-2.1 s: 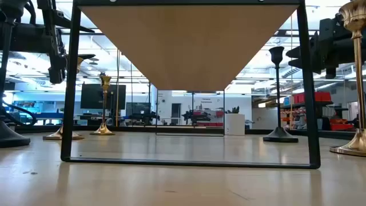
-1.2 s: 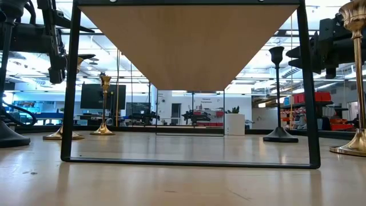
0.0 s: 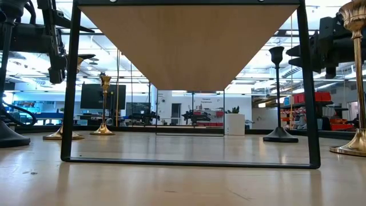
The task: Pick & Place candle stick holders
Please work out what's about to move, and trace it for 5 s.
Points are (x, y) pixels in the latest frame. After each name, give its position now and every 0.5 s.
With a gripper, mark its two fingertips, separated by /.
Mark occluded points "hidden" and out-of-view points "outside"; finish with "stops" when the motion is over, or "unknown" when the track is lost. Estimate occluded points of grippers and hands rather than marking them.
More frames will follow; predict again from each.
robot's right gripper: (283, 50)/(287, 59) (282, 48)/(285, 55) (286, 45)/(282, 54) (283, 46)/(281, 57) (278, 58)/(277, 67) (275, 67)/(274, 76) (271, 71)/(270, 79) (269, 73)/(268, 81) (269, 74)/(268, 82) (269, 77)/(268, 80) (268, 79)/(268, 79)

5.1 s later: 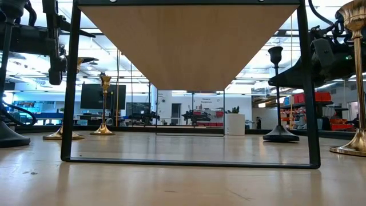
black candlestick holder: (279, 94) (264, 65) (257, 34) hidden hidden hidden hidden hidden hidden hidden hidden
robot's left gripper: (96, 58)/(96, 38) (96, 57)/(96, 38) (95, 29)/(88, 9) stops
robot's right gripper: (268, 79)/(268, 79) (253, 53)/(253, 53) outside (208, 12)/(208, 12) (191, 29)/(191, 29) (189, 35)/(189, 35) (188, 35)/(188, 35) (187, 40)/(187, 40) (187, 41)/(188, 41) (183, 43)/(183, 43) (184, 45)/(186, 48)

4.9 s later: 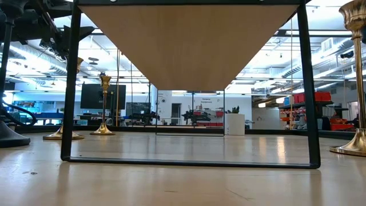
robot's left gripper: (95, 28)/(89, 10) (95, 28)/(89, 10) (95, 28)/(89, 10) (95, 28)/(89, 10) (95, 28)/(89, 10) (95, 30)/(89, 12) (96, 31)/(90, 14) (96, 35)/(92, 19) stops
robot's right gripper: (184, 43)/(186, 46) (183, 45)/(188, 51) (196, 40)/(203, 47) (245, 18)/(237, 31) (292, 5)/(278, 26) (326, 8)/(306, 32) outside/(333, 30) outside/(347, 40) outside/(348, 45) outside outside/(356, 76)

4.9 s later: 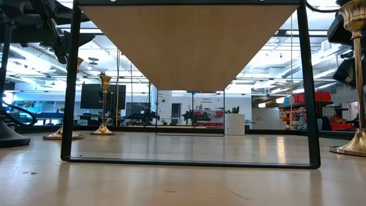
black candlestick holder: hidden hidden hidden (345, 80) (309, 46) (264, 19) hidden hidden hidden hidden hidden
robot's right gripper: outside/(360, 74) outside/(356, 78) (357, 70)/(355, 72) (326, 58)/(325, 59) (295, 33)/(295, 33) (258, 7)/(258, 7) (223, 28)/(223, 28) (207, 42)/(207, 42) (208, 45)/(208, 45) (208, 44)/(208, 45) (205, 48)/(205, 48)

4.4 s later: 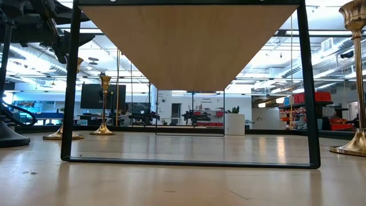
robot's left gripper: (96, 35)/(93, 19) (96, 35)/(93, 19) (96, 35)/(93, 19) (96, 35)/(93, 19) (96, 35)/(93, 19) (96, 37)/(93, 21) (90, 48)/(93, 41) (86, 67)/(92, 64) (87, 77)/(94, 77) (89, 87)/(96, 88) (100, 91)/(105, 92)
robot's right gripper: (208, 45)/(208, 45) (205, 48)/(205, 48) (206, 49)/(207, 50) (207, 50)/(208, 53) (221, 37)/(223, 42) (249, 3)/(246, 13) outside/(250, 5) outside/(249, 6) outside/(249, 9) (255, 12)/(251, 21) (255, 12)/(251, 21)

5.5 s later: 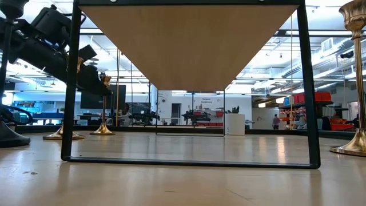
gold candlestick holder: (104, 106) (103, 106) (103, 105) (109, 92) (122, 49) hidden hidden hidden hidden hidden hidden
robot's left gripper: (107, 95)/(112, 95) (109, 99)/(112, 99) (111, 99)/(111, 99) (116, 88)/(116, 88) (127, 42)/(127, 42) outside outside outside outside outside outside

